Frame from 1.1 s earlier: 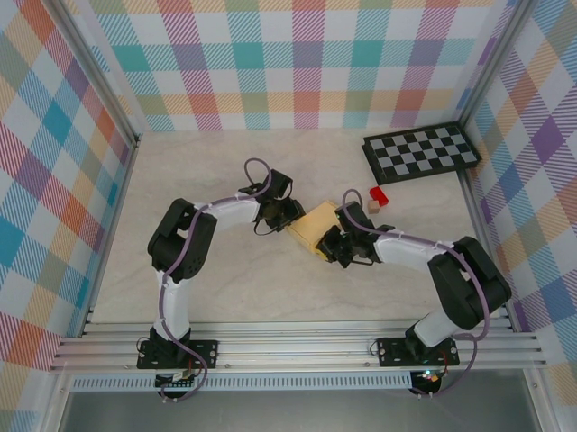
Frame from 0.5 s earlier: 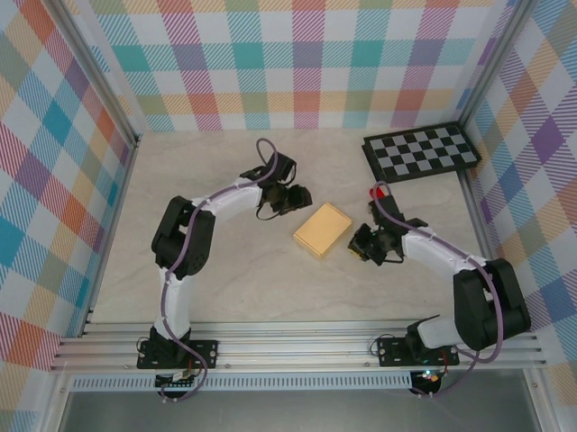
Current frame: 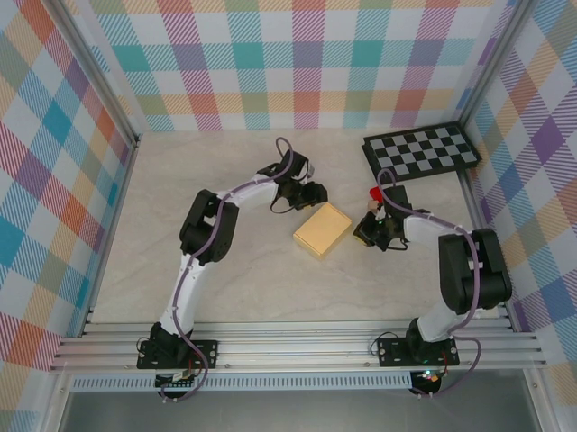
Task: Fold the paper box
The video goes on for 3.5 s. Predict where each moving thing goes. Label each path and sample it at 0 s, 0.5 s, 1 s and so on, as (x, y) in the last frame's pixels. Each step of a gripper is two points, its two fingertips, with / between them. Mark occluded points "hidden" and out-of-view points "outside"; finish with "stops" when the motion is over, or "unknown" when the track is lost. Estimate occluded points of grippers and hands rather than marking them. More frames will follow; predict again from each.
robot's left gripper: (314, 204)/(326, 201) (327, 206)/(339, 204) (327, 203)/(339, 201) (340, 198)/(352, 195) (276, 167)/(290, 164) (175, 229)/(199, 221) (169, 225)/(194, 218) (182, 214)/(211, 211)
robot's right gripper: (355, 235)/(356, 236) (351, 228)/(351, 228) (345, 230)/(345, 231) (347, 244)/(348, 245) (365, 223)/(371, 229) (392, 195)/(423, 207) (397, 210)/(428, 218) (379, 214)/(410, 214)

